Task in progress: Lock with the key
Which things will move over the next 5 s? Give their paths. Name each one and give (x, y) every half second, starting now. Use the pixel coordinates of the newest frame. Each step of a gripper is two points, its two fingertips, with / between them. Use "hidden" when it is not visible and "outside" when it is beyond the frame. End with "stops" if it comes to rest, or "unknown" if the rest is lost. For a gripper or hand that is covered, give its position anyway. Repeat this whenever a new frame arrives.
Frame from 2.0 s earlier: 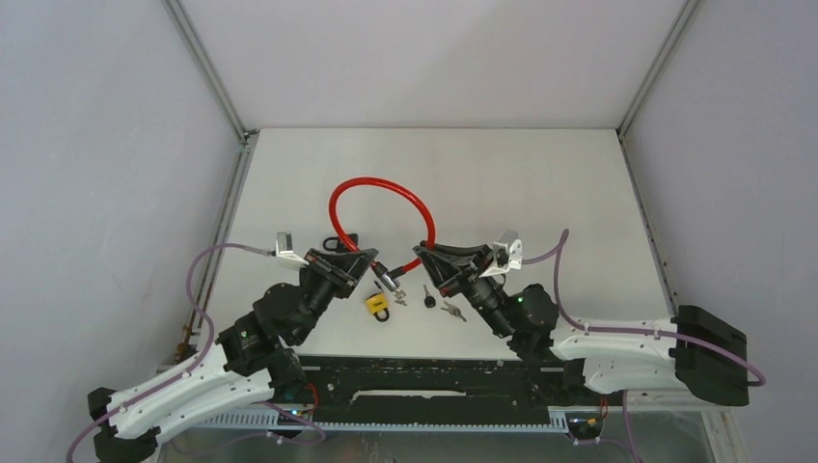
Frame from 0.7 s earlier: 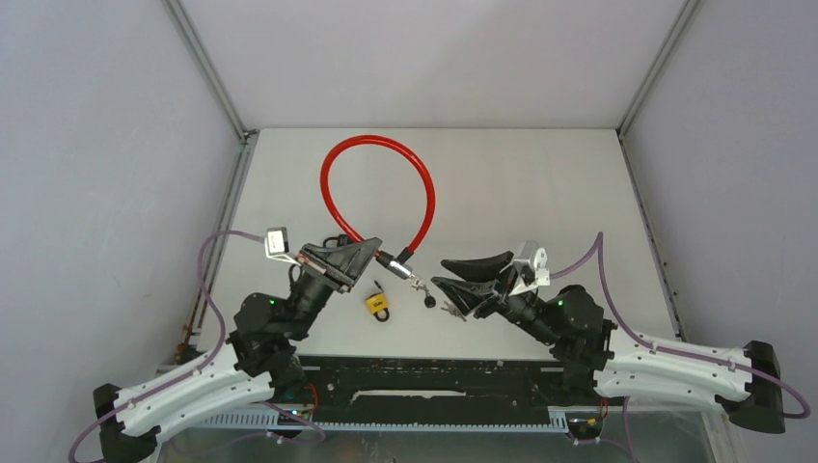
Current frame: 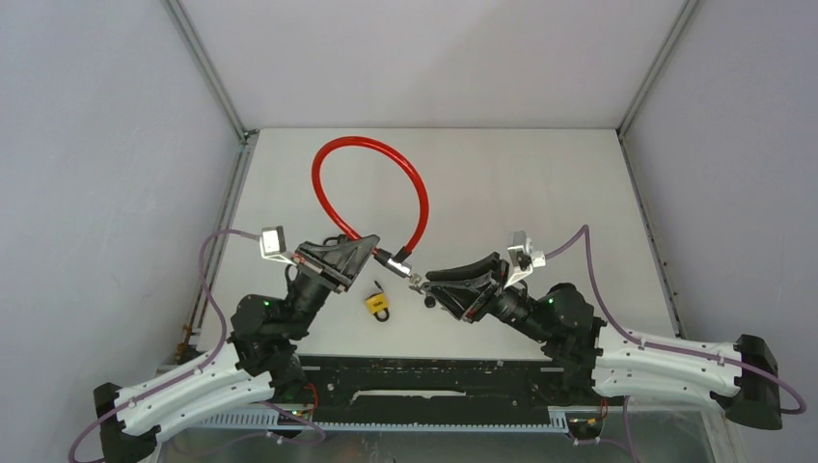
red cable lock: (371, 205) (372, 205) (372, 205) (364, 205) (353, 224) (344, 245) (336, 271) (336, 310) (342, 344) (348, 366) (359, 367)
silver keys on ring: (419, 284) (418, 283) (417, 281) (413, 278) (409, 278) (411, 280) (412, 284) (412, 291) (413, 302) (414, 310) (414, 313)
robot's left gripper: (378, 235)/(377, 235) (381, 235)/(380, 236) (380, 235)/(380, 235) (376, 232)/(375, 232) (376, 233)/(376, 233) (378, 230)/(378, 230) (379, 236)/(379, 238) (380, 253)/(380, 257) (385, 283)/(384, 287) (387, 295)/(386, 300) (394, 298)/(393, 302)
robot's right gripper: (423, 283)/(426, 275) (416, 281)/(418, 277) (416, 277)/(416, 277) (409, 275)/(409, 275) (407, 275)/(407, 275) (409, 272)/(409, 272) (410, 277)/(410, 277) (410, 285)/(410, 285) (411, 299)/(411, 299) (411, 306)/(411, 306) (412, 310)/(412, 310)

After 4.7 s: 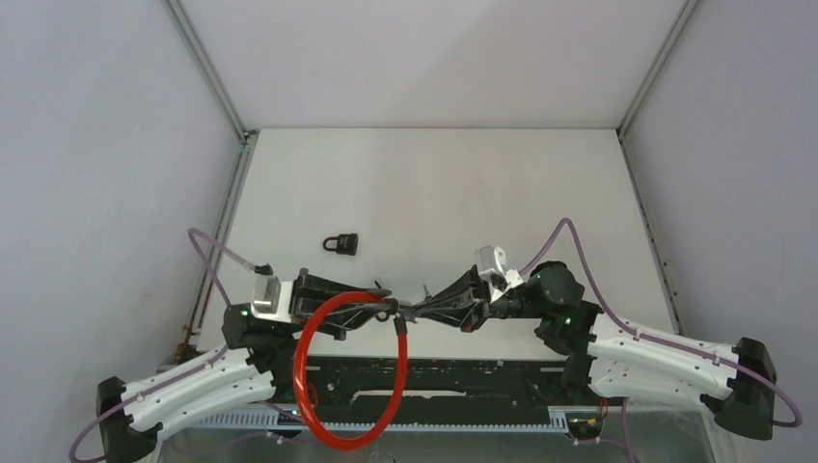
red cable lock: (351, 368) (355, 363) (354, 330) (371, 260) (381, 217) (380, 218) (382, 221) (377, 220) (385, 223) stops
silver keys on ring: (414, 312) (413, 313) (408, 308) (398, 296) (391, 287) (390, 287) (392, 289) (389, 287) (393, 290) (398, 292) (402, 293)
robot's left gripper: (390, 297)/(390, 301) (392, 296)/(392, 300) (374, 265)/(374, 269) (369, 235)/(371, 235) (364, 237)/(365, 237) (365, 237)/(366, 237) (369, 239)/(371, 239) (370, 236)/(372, 236) (373, 240)/(374, 241) (372, 239)/(373, 240) (378, 240)/(380, 240)
robot's right gripper: (411, 308)/(411, 308) (412, 309)/(412, 309) (422, 304)/(425, 280) (413, 297)/(422, 268) (404, 277)/(415, 254) (404, 271)/(412, 249) (401, 255)/(401, 253) (391, 255)/(392, 253) (390, 265)/(395, 254) (401, 278)/(407, 261) (403, 282)/(408, 269)

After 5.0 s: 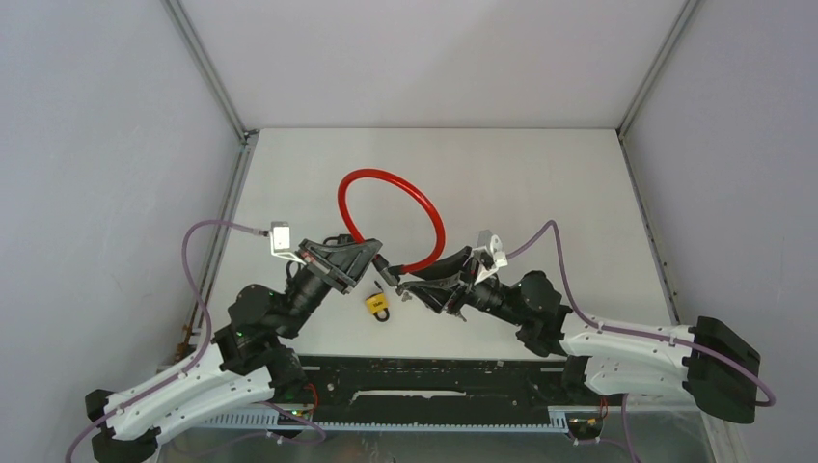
red cable lock: (391, 225) (390, 225) (389, 225) (386, 223) (387, 220) (393, 219) (394, 223) (397, 232) (399, 240) (391, 239) (385, 237)
robot's left gripper: (379, 240)/(380, 240) (378, 239)/(379, 240) (377, 239)/(379, 240) (375, 239)/(377, 239) (376, 238)/(378, 238) (375, 240)/(376, 241) (376, 242)/(378, 242) (380, 251)/(381, 251) (382, 258)/(383, 258) (374, 255)/(375, 255) (374, 253)/(375, 253)
robot's right gripper: (403, 282)/(407, 270) (397, 291)/(399, 282) (397, 287)/(397, 287) (393, 284)/(393, 284) (402, 274)/(403, 273) (399, 280)/(416, 255) (408, 262)/(417, 246) (423, 257)/(425, 254) (427, 263)/(436, 246) (416, 287)/(423, 268) (404, 296)/(409, 278)

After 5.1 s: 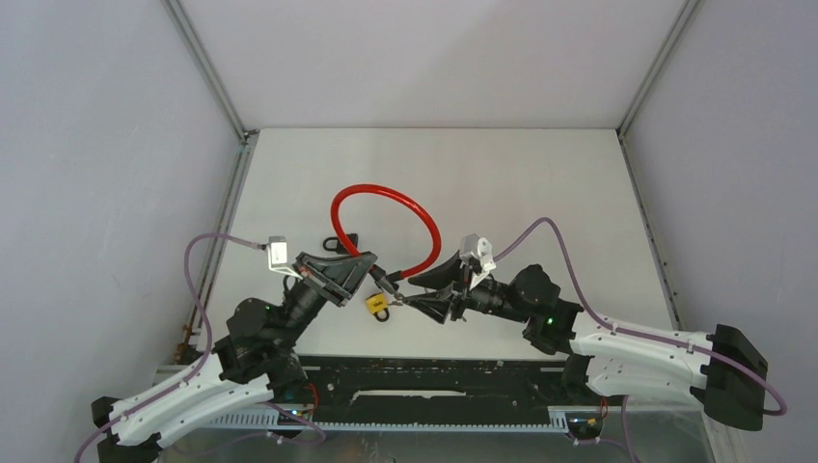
red cable lock: (385, 237) (386, 237) (387, 238) (388, 237) (385, 235) (383, 232) (381, 235) (370, 227) (364, 219) (383, 222) (399, 232)
silver keys on ring: (396, 299) (398, 300) (400, 300) (401, 300) (401, 298) (401, 296) (401, 295) (410, 308) (436, 318) (456, 321) (459, 325)
robot's left gripper: (373, 252)/(375, 253) (375, 252)/(376, 252) (376, 251)/(377, 252) (376, 251)/(377, 252) (371, 252)/(373, 253) (369, 250)/(371, 251) (368, 249)/(370, 250) (360, 246)/(361, 246) (353, 240)/(354, 241) (362, 244)/(363, 244) (382, 253)/(385, 252)
robot's right gripper: (403, 298)/(407, 281) (398, 300)/(401, 290) (399, 295)/(399, 295) (399, 295)/(399, 295) (398, 296)/(398, 296) (401, 290)/(401, 290) (400, 290)/(400, 290) (405, 311)/(405, 311) (441, 304)/(441, 304) (454, 317)/(467, 308) (452, 297)/(477, 283)

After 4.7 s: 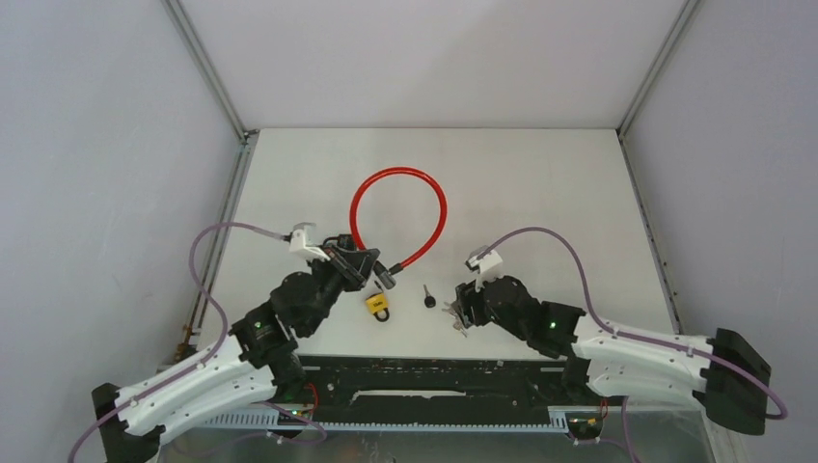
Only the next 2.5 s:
red cable lock: (397, 225) (401, 239) (408, 238) stops
robot's left gripper: (374, 249)/(376, 248) (382, 257)/(384, 256) (391, 249)/(396, 247) (372, 250)/(402, 241) (316, 246)/(351, 234) (277, 263)/(315, 249)
robot's right gripper: (453, 304)/(471, 293) (459, 299)/(487, 286) (472, 292)/(507, 287) (487, 281)/(522, 284) (503, 265)/(535, 274) (512, 258)/(545, 269)

